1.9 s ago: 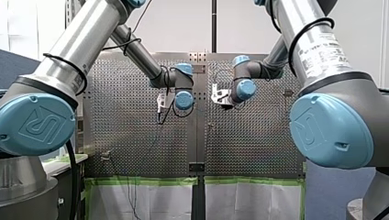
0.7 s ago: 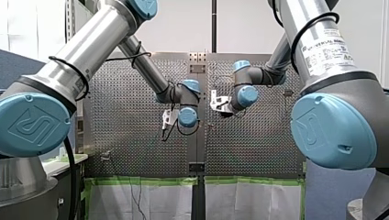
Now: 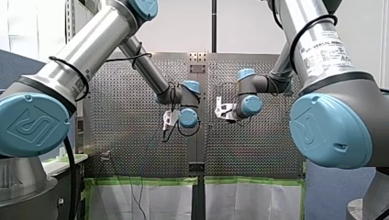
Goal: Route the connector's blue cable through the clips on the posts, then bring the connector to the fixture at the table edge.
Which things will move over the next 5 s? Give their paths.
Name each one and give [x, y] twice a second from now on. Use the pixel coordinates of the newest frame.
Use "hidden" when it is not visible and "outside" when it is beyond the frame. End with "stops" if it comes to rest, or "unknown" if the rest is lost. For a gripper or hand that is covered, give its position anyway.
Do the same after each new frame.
blue cable with connector: [151, 155] [150, 157] [153, 159] [155, 159] [157, 159] [158, 159] [159, 159] [160, 158] stops
robot's left gripper: [191, 122] [191, 122] [191, 130] [191, 130] [191, 129] [193, 126] stops
robot's right gripper: [230, 117] [234, 128] [239, 127] [241, 127] [244, 128] [248, 127] [248, 127] [249, 125] [250, 125] stops

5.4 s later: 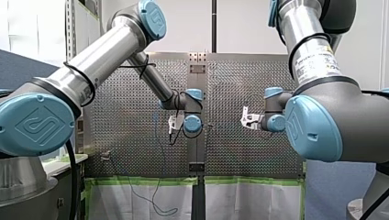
robot's right gripper: [253, 122] [253, 125] [254, 125] [255, 124] [254, 126] [253, 127] [252, 128] [252, 128] stops

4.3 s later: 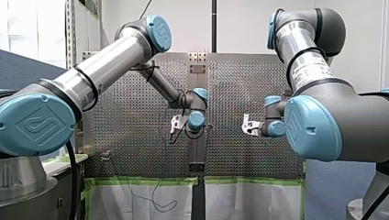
robot's left gripper: [195, 129] [198, 122] [200, 132] [203, 122] [206, 123] [207, 123] [211, 124] [209, 128] [212, 118] [199, 108] [191, 105]

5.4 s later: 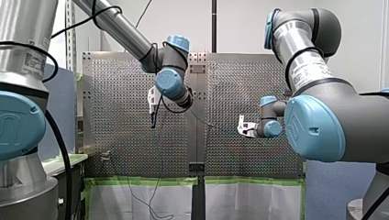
blue cable with connector: [161, 152] [161, 151] [162, 151] [163, 151] [163, 150] [163, 148] [164, 143] [165, 138] [165, 133] [165, 131] [165, 129]
robot's left gripper: [186, 101] [182, 95] [175, 89] [177, 92] [177, 102] [177, 102] [177, 103] [174, 102] stops
robot's right gripper: [247, 132] [248, 132] [251, 131] [251, 131] [252, 127] [251, 113] [258, 100] [265, 87] [277, 79] [283, 92] [287, 91]

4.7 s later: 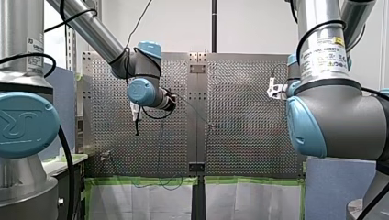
robot's right gripper: [285, 94] [288, 88] [294, 90] [295, 90] [292, 92] [291, 94] stops

